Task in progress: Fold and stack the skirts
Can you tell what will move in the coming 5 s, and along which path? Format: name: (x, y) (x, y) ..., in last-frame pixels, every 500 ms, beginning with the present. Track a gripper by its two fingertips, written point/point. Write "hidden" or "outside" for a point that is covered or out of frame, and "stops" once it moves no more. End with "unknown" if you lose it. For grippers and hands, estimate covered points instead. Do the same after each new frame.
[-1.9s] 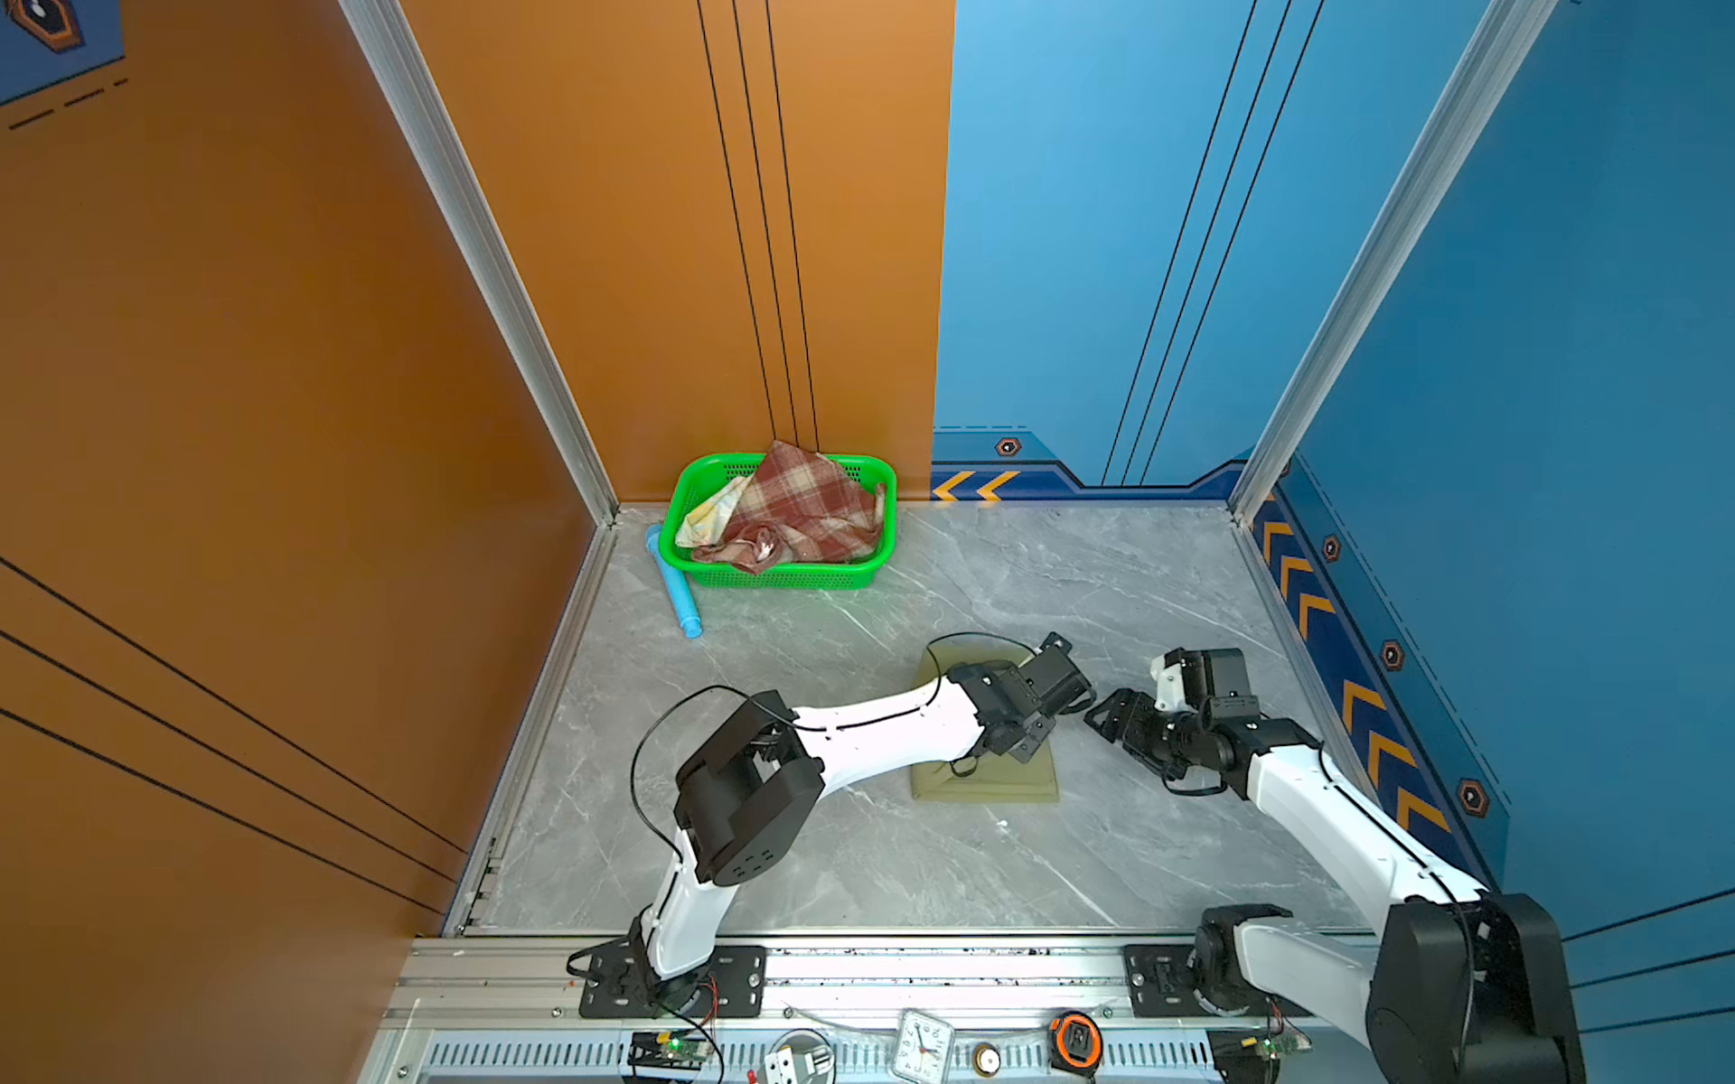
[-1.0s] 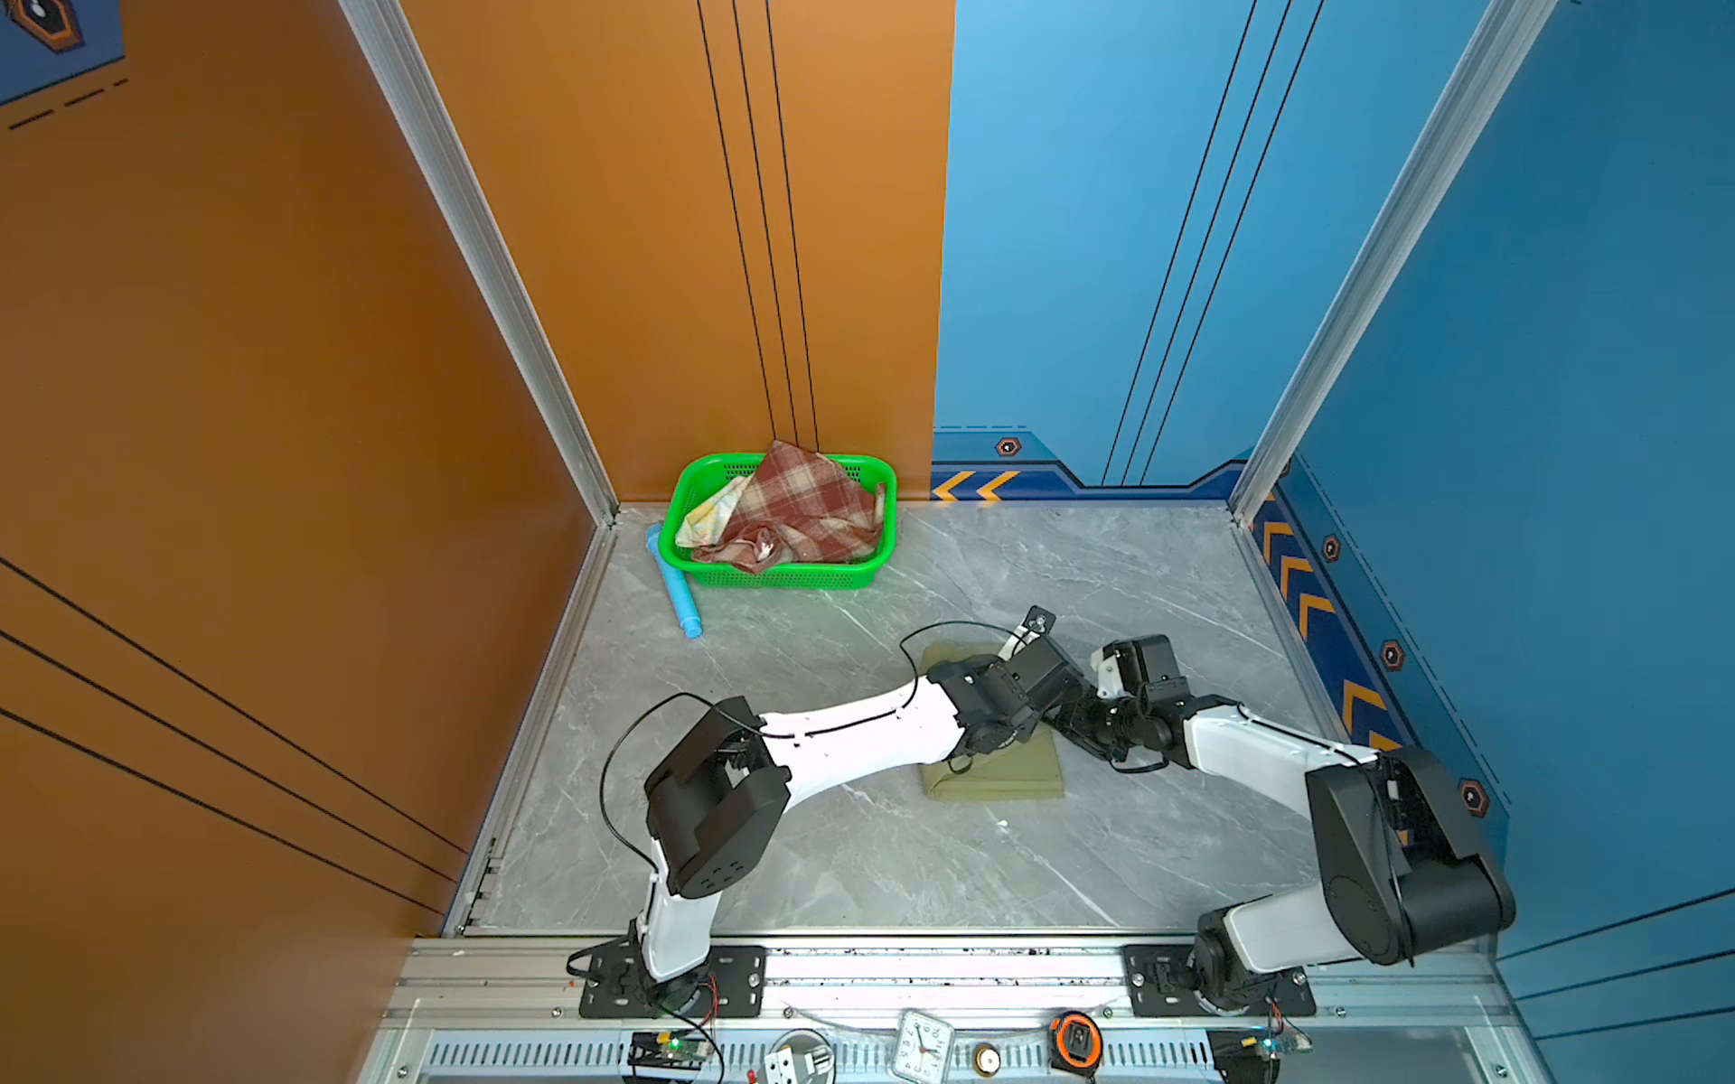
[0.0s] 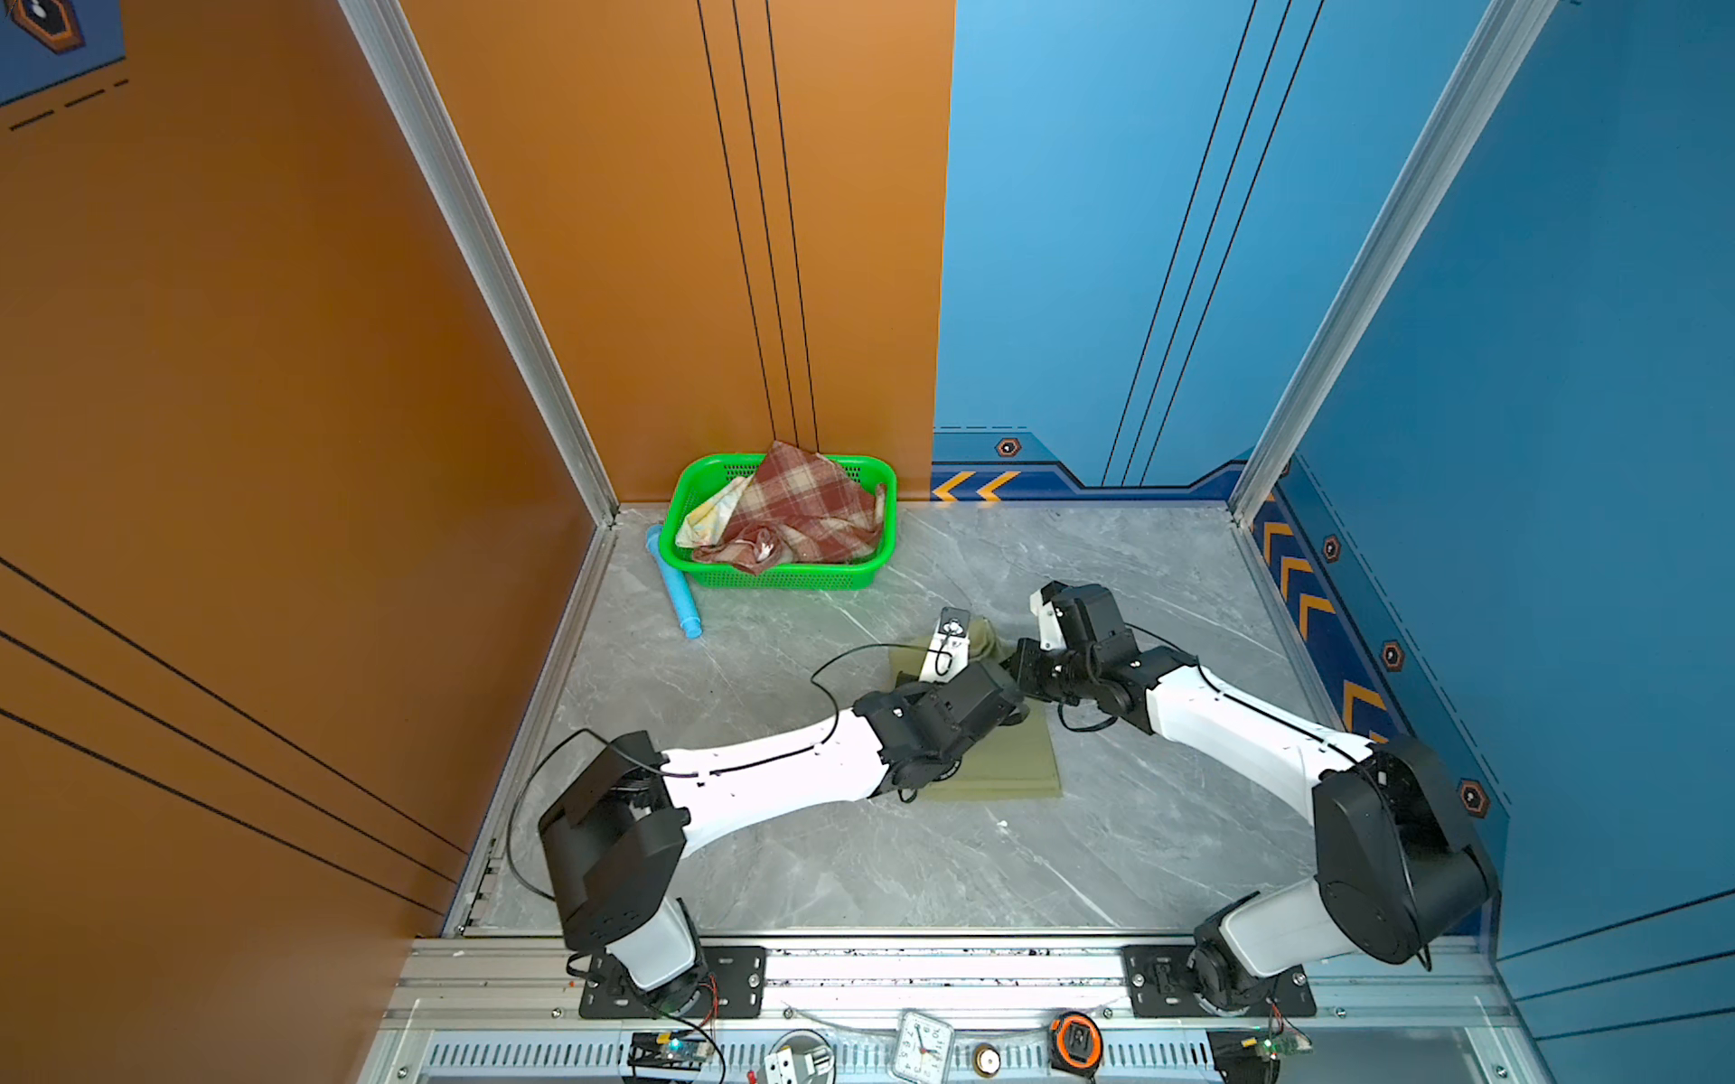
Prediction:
olive green skirt: (976, 715) (922, 726) (908, 732) (908, 732) (908, 732) (908, 732) (908, 732) (909, 727) (911, 715) (926, 713) (941, 708)
robot's left gripper: (944, 676)/(944, 676) (797, 732)/(814, 727) (700, 783)/(739, 755) (710, 779)/(756, 749) (738, 756)/(785, 733) (749, 753)/(789, 737) (759, 745)/(788, 734) (776, 726)/(778, 726) (790, 672)/(792, 672) (877, 655)/(878, 655) (968, 692)/(969, 693)
robot's right gripper: (1001, 670)/(1002, 671) (874, 680)/(885, 678) (881, 672)/(925, 671) (1010, 678)/(1053, 691) (1024, 692)/(1065, 706) (1021, 702)/(1056, 715) (1017, 711)/(1049, 723) (1019, 711)/(1047, 723) (1023, 720)/(1026, 722) (1001, 715)/(1002, 716) (1005, 712)/(1005, 712)

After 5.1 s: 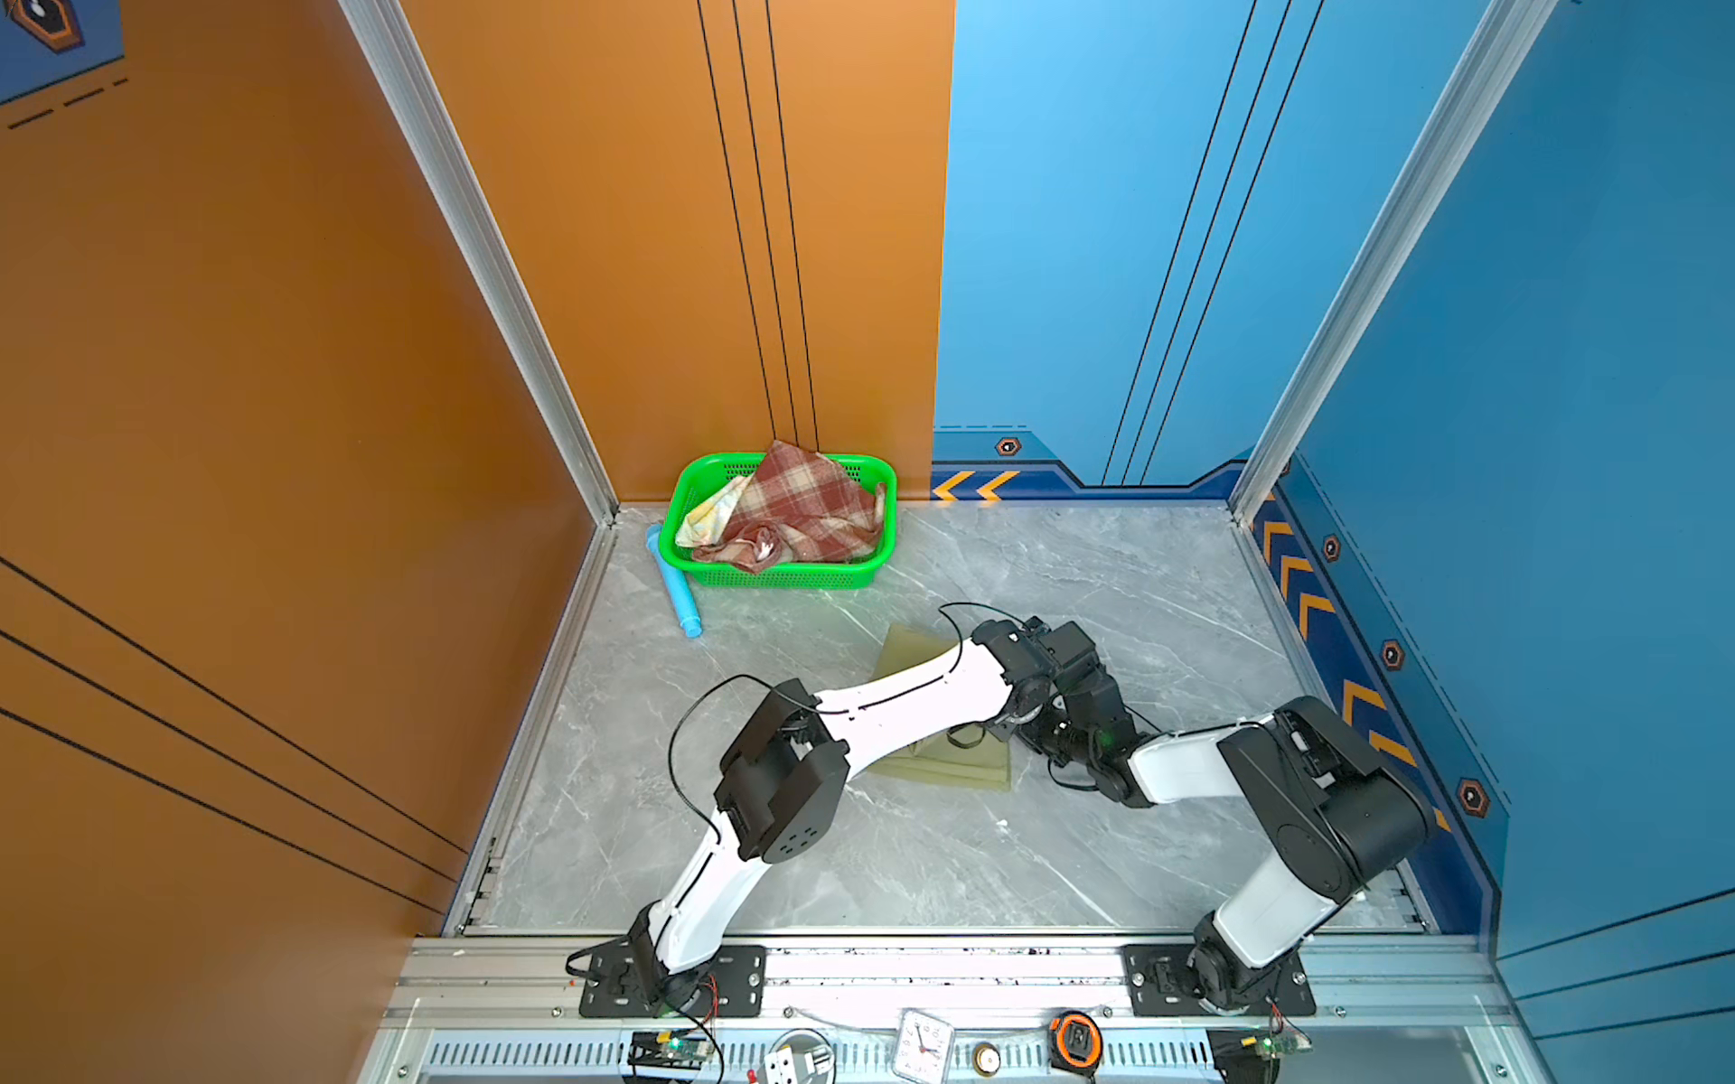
robot's left gripper: (968, 694)/(969, 696) (867, 647)/(868, 648) (826, 672)/(827, 673) (831, 666)/(833, 667) (837, 660)/(838, 660) (876, 647)/(877, 647) (895, 647)/(897, 648) (890, 641)/(891, 641) (926, 640)/(927, 641) (952, 650)/(954, 650) (1009, 691)/(1010, 692)
robot's right gripper: (1006, 712)/(1006, 713) (1016, 716)/(1016, 716) (987, 663)/(1011, 674) (894, 656)/(905, 662) (871, 653)/(875, 658) (876, 650)/(880, 655) (917, 635)/(924, 646) (992, 624)/(1001, 639) (1033, 703)/(1049, 716) (1030, 718)/(1038, 724) (1025, 713)/(1030, 718)

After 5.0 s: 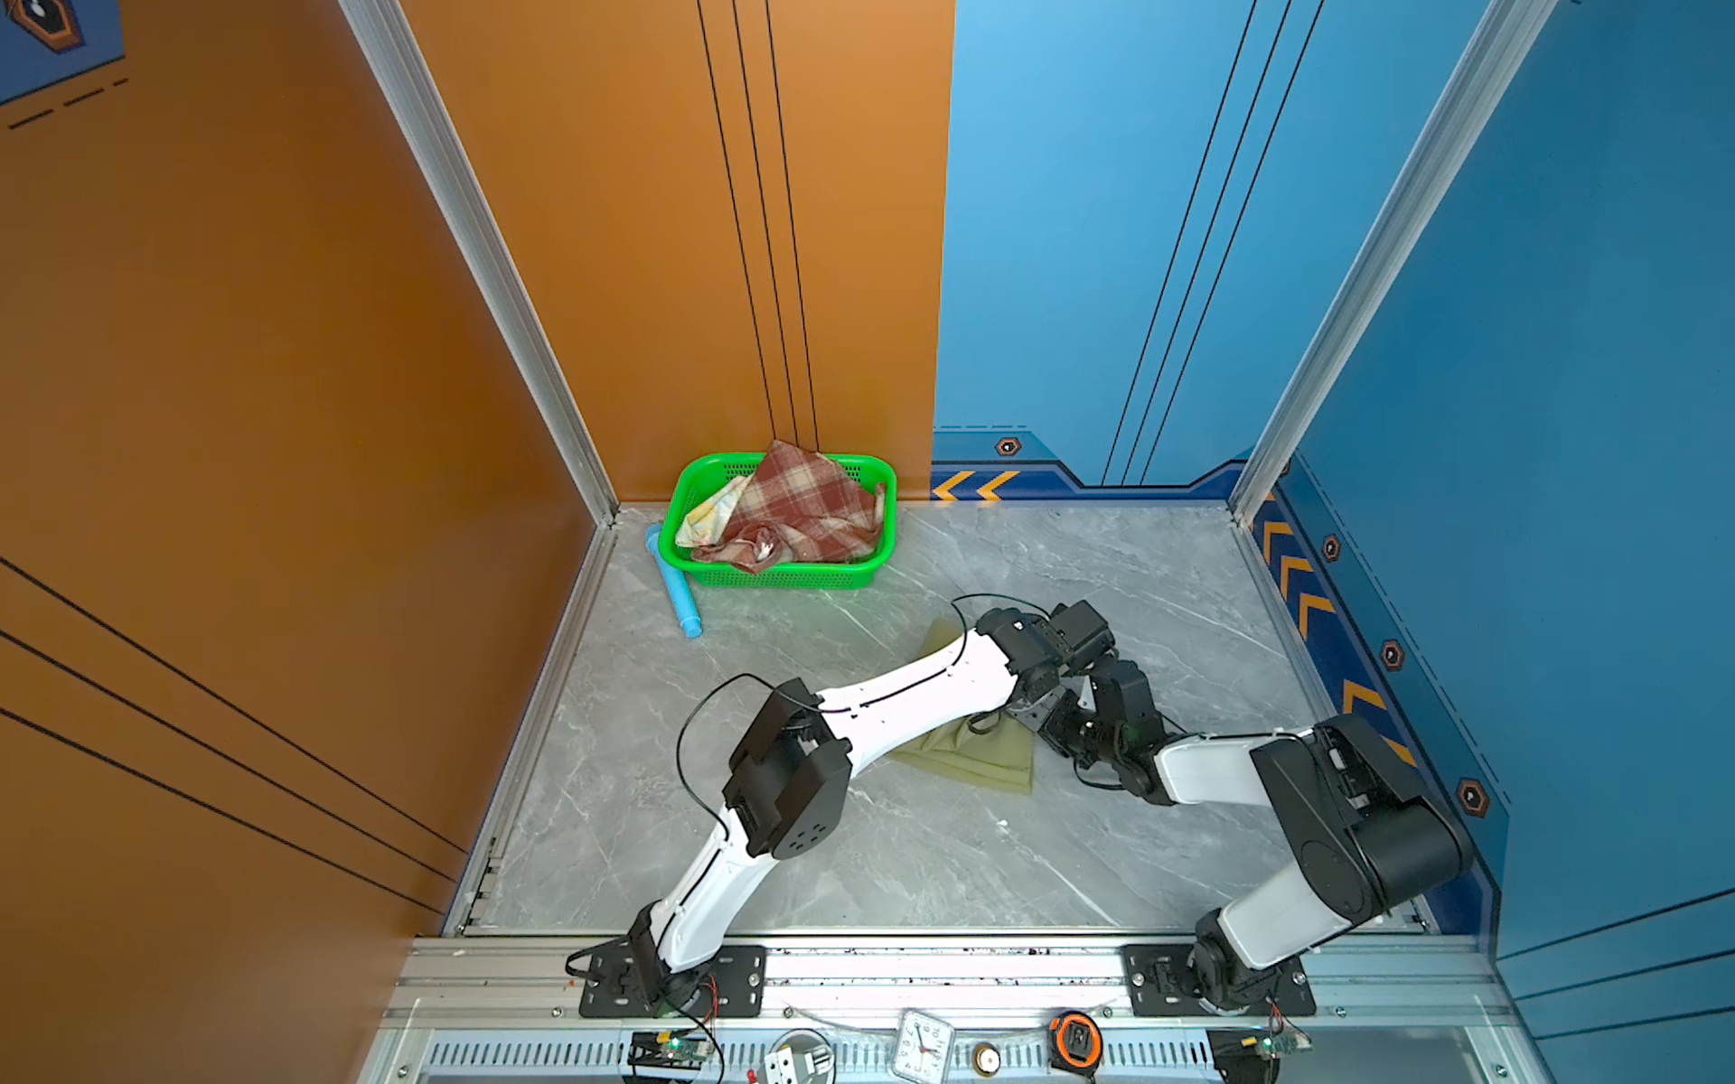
robot's left gripper: (1009, 691)/(1010, 692) (1043, 670)/(1078, 693) (1000, 664)/(1031, 682) (1000, 703)/(1030, 723) (1012, 709)/(1041, 725) (1023, 724)/(1023, 725) (1023, 724)/(1023, 724) (1036, 718)/(1036, 718) (1039, 713)/(1040, 713) (1037, 716)/(1037, 716) (1033, 711)/(1064, 722)
robot's right gripper: (1025, 713)/(1030, 718) (1035, 706)/(1043, 717) (1048, 703)/(1060, 718) (1057, 710)/(1069, 726) (1056, 712)/(1066, 726) (1050, 714)/(1058, 725) (1041, 716)/(1042, 717) (1038, 712)/(1038, 713) (1039, 704)/(1045, 715) (1059, 723)/(1069, 738) (1060, 737)/(1078, 757)

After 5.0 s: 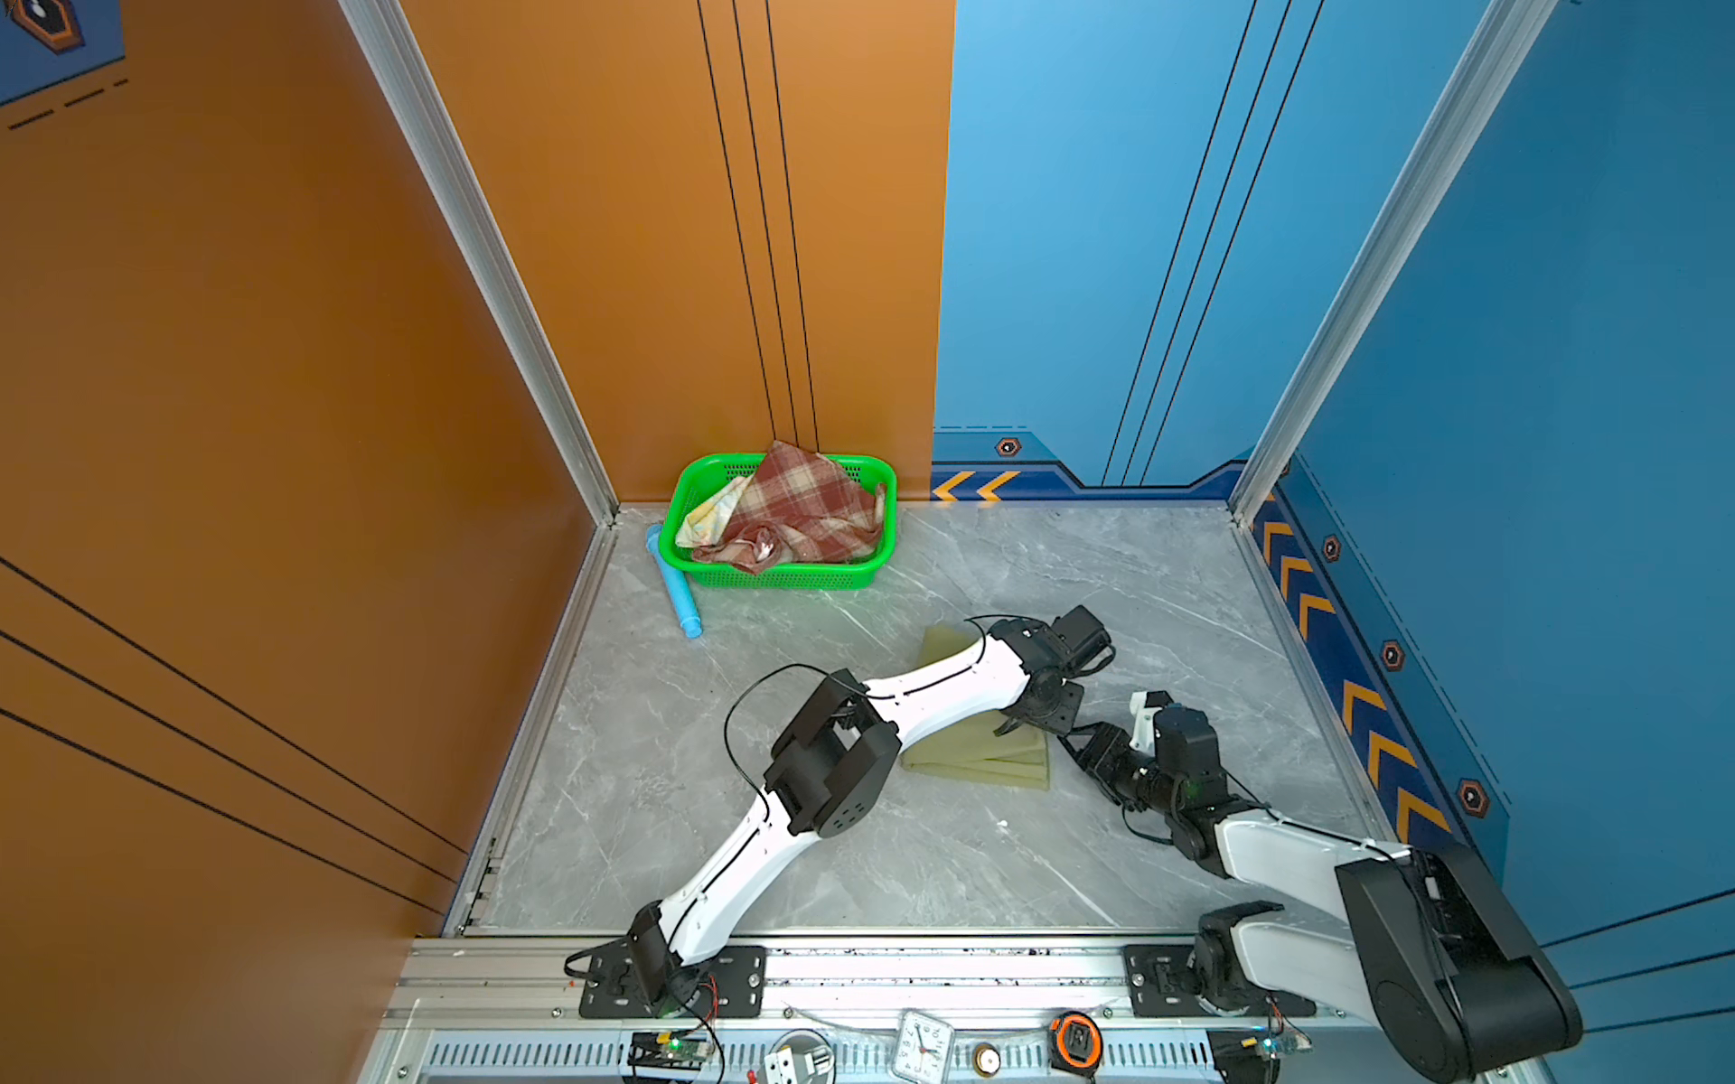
olive green skirt: (979, 710) (979, 710) (974, 705) (967, 700) (965, 702) (967, 709) (970, 718) (972, 719) (980, 721) (992, 715) (1037, 691)
robot's left gripper: (1033, 711)/(1064, 722) (1031, 697)/(1062, 705) (1025, 687)/(1055, 693) (1027, 693)/(1057, 699) (1017, 684)/(1049, 689) (970, 646)/(1001, 648) (953, 652)/(981, 653) (918, 672)/(948, 671) (912, 678)/(943, 679) (926, 761)/(959, 767) (901, 699)/(943, 702)
robot's right gripper: (1060, 737)/(1078, 757) (1040, 730)/(1060, 750) (1028, 718)/(1044, 738) (1020, 729)/(1021, 730) (1022, 727)/(1023, 728) (1028, 737)/(1029, 738) (1036, 743)/(1037, 744) (1037, 743)/(1038, 744) (1047, 745)/(1048, 745) (1053, 742)/(1054, 743) (1087, 729)/(1088, 730)

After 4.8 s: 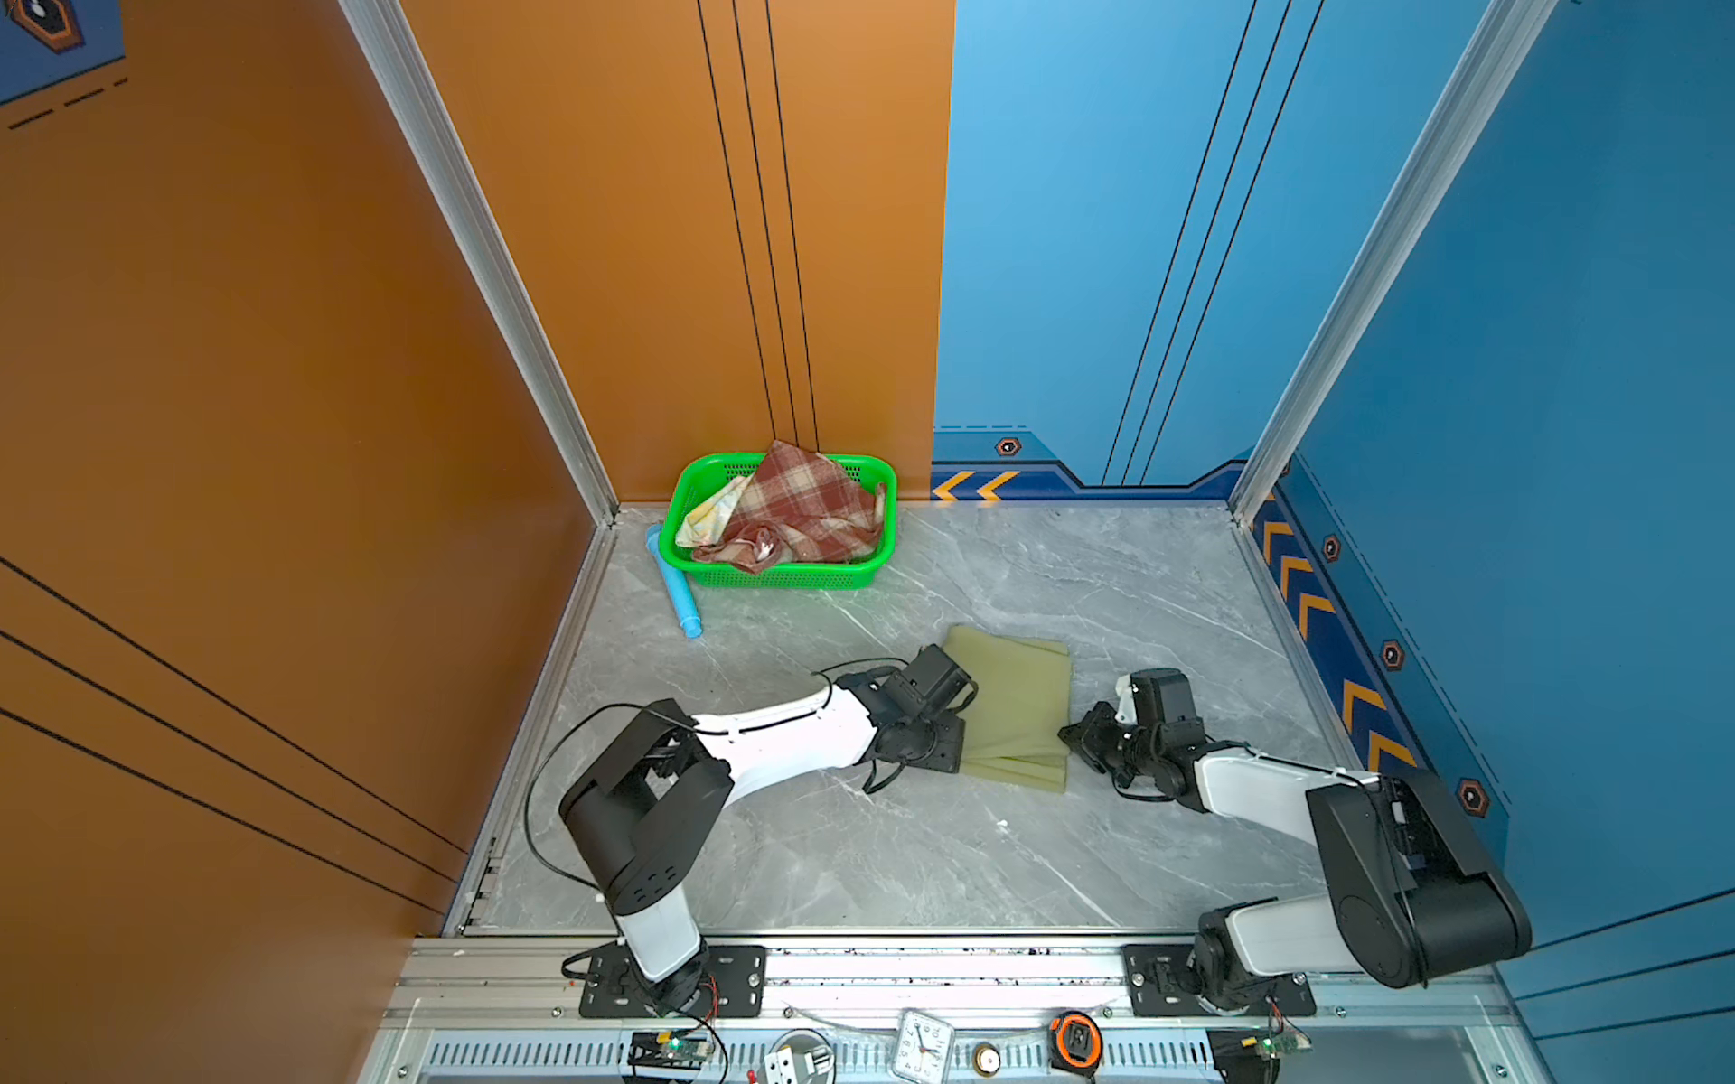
olive green skirt: (1000, 707) (1079, 672) (1149, 631) (1185, 589) (1188, 568) (1185, 556) stops
red plaid skirt: (797, 515) (797, 515) (797, 515) (797, 515) (797, 515) (797, 515) (797, 515) (797, 515) (798, 515) (802, 497) (806, 464)
robot's left gripper: (918, 745)/(958, 751) (876, 684)/(919, 686) (867, 679)/(910, 680) (867, 650)/(908, 650) (850, 628)/(891, 626) (845, 624)/(887, 622) (776, 576)/(839, 568) (748, 538)/(805, 534) (768, 546)/(788, 545) (762, 484)/(765, 484) (765, 397)/(769, 396)
robot's right gripper: (1064, 737)/(1065, 738) (1133, 709)/(1133, 710) (1202, 670)/(1202, 672) (1193, 621)/(1193, 622) (1182, 594)/(1182, 595) (1173, 588)/(1173, 589) (1152, 557)/(1161, 600) (1069, 546)/(1110, 580) (1071, 545)/(1116, 573) (1086, 540)/(1130, 569) (1087, 543)/(1131, 571)

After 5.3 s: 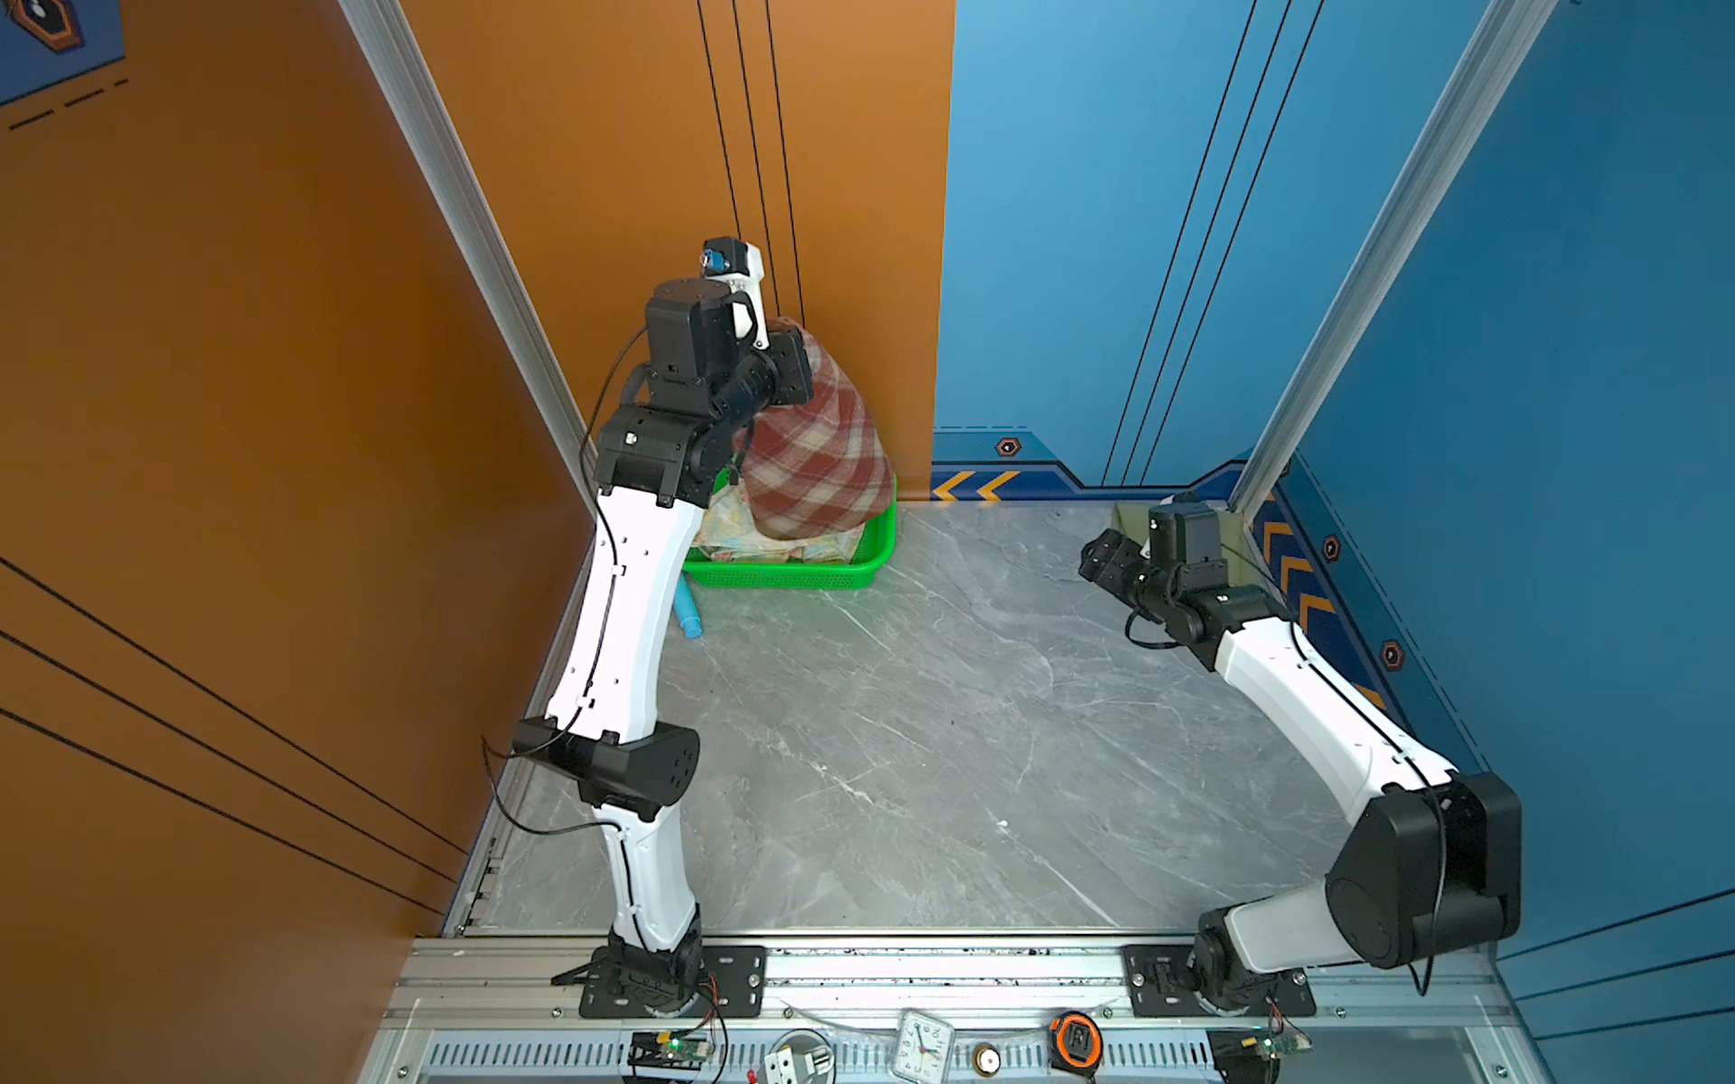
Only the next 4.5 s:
red plaid skirt: (808, 444) (884, 539) (950, 651) (942, 643) (941, 642) (948, 635) (986, 688) (1021, 738) (1023, 753) (1002, 725)
robot's left gripper: (797, 340)/(801, 339) (895, 351)/(900, 352) (946, 531)/(1006, 547) (792, 582)/(858, 581) (712, 643)/(775, 623) (711, 641)/(773, 620) (703, 625)/(765, 604) (722, 629)/(784, 612) (713, 639)/(775, 621) (705, 640)/(766, 620)
robot's right gripper: (1087, 549)/(1131, 577) (1111, 563)/(1157, 592) (1120, 586)/(1170, 615) (992, 644)/(1050, 649) (873, 724)/(927, 686) (921, 681)/(922, 680) (1068, 520)/(1068, 520) (1028, 605)/(1094, 602) (914, 673)/(961, 640) (928, 608)/(929, 607)

